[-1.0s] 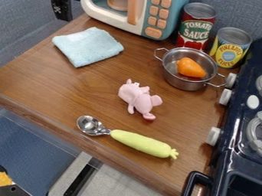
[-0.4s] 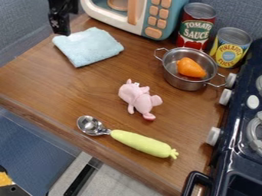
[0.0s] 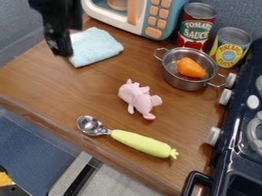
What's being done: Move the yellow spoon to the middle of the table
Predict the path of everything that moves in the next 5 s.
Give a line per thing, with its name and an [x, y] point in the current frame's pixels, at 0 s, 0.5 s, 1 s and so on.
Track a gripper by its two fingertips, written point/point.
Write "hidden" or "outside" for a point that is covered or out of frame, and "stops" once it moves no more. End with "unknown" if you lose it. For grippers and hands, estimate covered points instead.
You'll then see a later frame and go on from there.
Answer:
spoon with yellow-green handle: [129, 139] [129, 139] [129, 139] [129, 138] [130, 136] [159, 123] [188, 111] [203, 107] [203, 110] [150, 91] [131, 74]
pink plush pig: [139, 99] [139, 99] [139, 99] [139, 99] [139, 99] [139, 99] [139, 99] [140, 99] [140, 99] [121, 75] [119, 63]
black robot gripper: [65, 56]/[76, 30] [90, 99]/[105, 72] [116, 141]/[134, 113] [129, 155]/[145, 131] [135, 151]/[144, 133] [160, 137]/[172, 121] [185, 123]/[199, 108] [200, 118]/[215, 104] [203, 122]/[215, 107] [150, 101]/[161, 88] [132, 83]/[142, 70]

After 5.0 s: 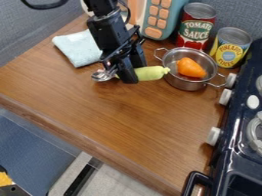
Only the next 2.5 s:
spoon with yellow-green handle: [131, 74] [151, 71] [159, 63] [153, 58] [145, 77] [138, 87]
pink plush pig: [119, 63] [124, 61] [129, 55] [129, 51] stops
black robot gripper: [132, 83]/[142, 70] [152, 79]/[161, 66] [159, 70]/[168, 58] [153, 66]/[162, 54] [145, 85]/[156, 73] [138, 97]/[150, 87]

